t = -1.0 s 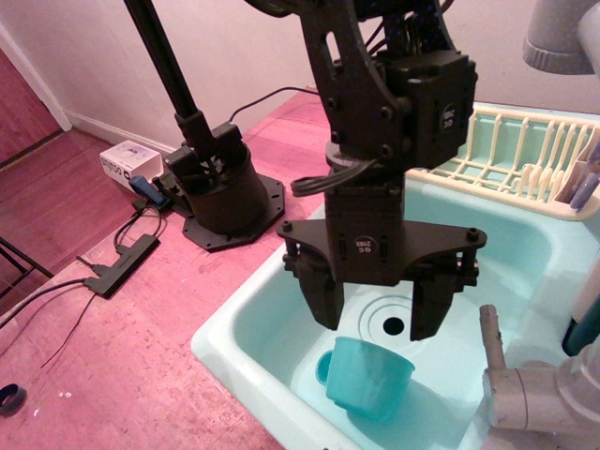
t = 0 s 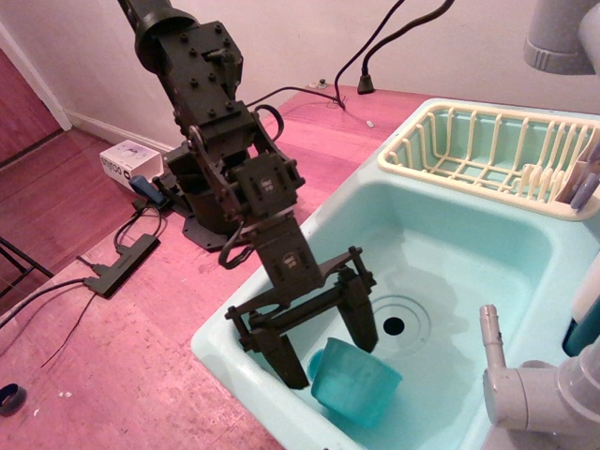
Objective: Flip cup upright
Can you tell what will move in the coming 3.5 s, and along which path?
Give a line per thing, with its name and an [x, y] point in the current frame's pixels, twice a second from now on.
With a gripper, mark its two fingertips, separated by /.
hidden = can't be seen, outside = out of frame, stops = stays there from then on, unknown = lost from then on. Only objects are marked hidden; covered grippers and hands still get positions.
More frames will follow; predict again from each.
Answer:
teal plastic cup: [353, 382] [365, 384] [376, 385] [371, 349] [373, 397] [364, 393] stops
black robot gripper: [299, 386]/[369, 351] [319, 400]/[372, 370] [333, 407]/[357, 394] [326, 359]/[346, 358] [326, 398]/[350, 400] [293, 382]/[357, 391] [273, 341]/[354, 352] [273, 341]/[354, 352]

